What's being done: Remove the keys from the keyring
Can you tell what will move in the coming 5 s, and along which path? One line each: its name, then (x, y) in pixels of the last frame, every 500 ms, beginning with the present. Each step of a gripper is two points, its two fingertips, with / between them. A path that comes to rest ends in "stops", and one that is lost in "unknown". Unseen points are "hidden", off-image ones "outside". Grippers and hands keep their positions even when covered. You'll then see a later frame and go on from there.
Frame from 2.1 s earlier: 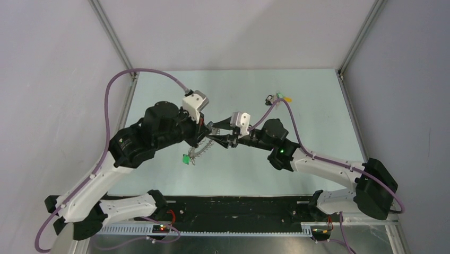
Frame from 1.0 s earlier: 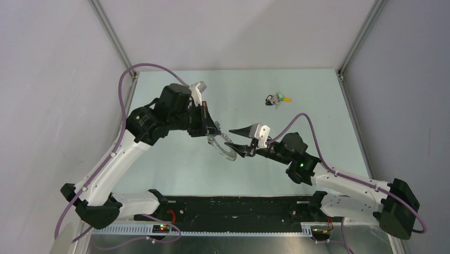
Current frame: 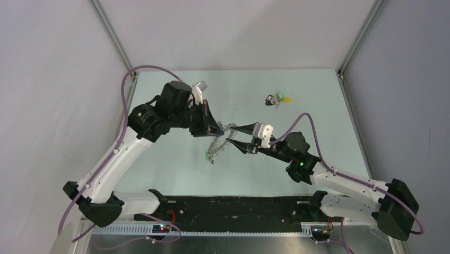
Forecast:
large metal keyring disc: (222, 139) (226, 137) (228, 136) (228, 145) (233, 148) (241, 143) (230, 146) (223, 140) (223, 137) (228, 140) (221, 139)
key with green tag: (209, 156) (214, 156) (214, 152) (208, 152) (215, 153) (223, 148) (208, 144) (203, 141) (205, 145) (212, 153) (202, 149)
key with black tag: (211, 160) (216, 158) (217, 156) (209, 155) (214, 156) hidden (208, 146) (201, 141) (204, 145) (218, 157) (205, 152)
robot's right gripper: (226, 138)/(230, 127) (221, 137)/(225, 127) (222, 129)/(222, 129) (225, 133)/(225, 133) (221, 139)/(221, 139) (224, 135)/(224, 135) (233, 139)/(237, 130) (227, 147)/(234, 130) (232, 137)/(241, 122) (230, 135)/(236, 123) (222, 132)/(226, 121)

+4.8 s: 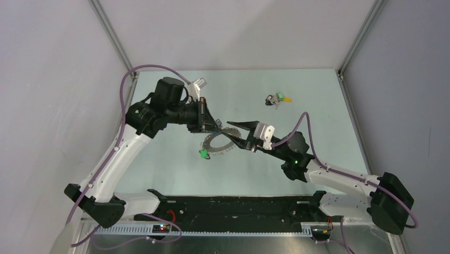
large metal keyring disc: (221, 141) (221, 133) (223, 136) (221, 136) (227, 139) (230, 139) (272, 132) (294, 127) (289, 128) (278, 133) (219, 103)
key with blue tag: (218, 126) (217, 126) (217, 125) (217, 125) (217, 124) (216, 123) (235, 112) (270, 98) (277, 95) stops
key with green tag: (203, 153) (200, 142) (203, 139) (203, 138) (212, 157) (207, 150) (253, 143) (269, 131) (266, 130) (266, 140) (206, 115)
key with black tag: (207, 156) (203, 143) (205, 140) (203, 140) (218, 158) (207, 154) (254, 146) (263, 134) (261, 133) (265, 141) (205, 118)
robot's left gripper: (221, 131)/(221, 131) (221, 130)/(221, 130) (221, 129)/(221, 129) (222, 129)/(222, 129) (221, 128)/(221, 128) (220, 131)/(220, 131) (232, 112)/(232, 112) (270, 98)/(270, 98) (264, 101)/(275, 93) (197, 92)/(212, 84) (150, 114)/(173, 110)
robot's right gripper: (223, 132)/(227, 122) (219, 132)/(224, 121) (219, 132)/(222, 122) (221, 127)/(221, 127) (224, 130)/(224, 130) (227, 134)/(227, 134) (272, 121)/(272, 121) (300, 115)/(300, 115) (300, 114)/(300, 114) (281, 122)/(281, 122) (224, 95)/(225, 94)

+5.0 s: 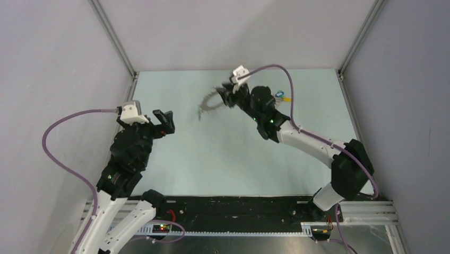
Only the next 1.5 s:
large metal keyring disc: (214, 100) (187, 98) stops
key with green tag: (200, 112) (182, 113) stops
key with black tag: (200, 116) (172, 108) stops
robot's right gripper: (218, 88)/(223, 84) (226, 91)/(245, 78) (256, 109)/(278, 98) (258, 116)/(279, 105)

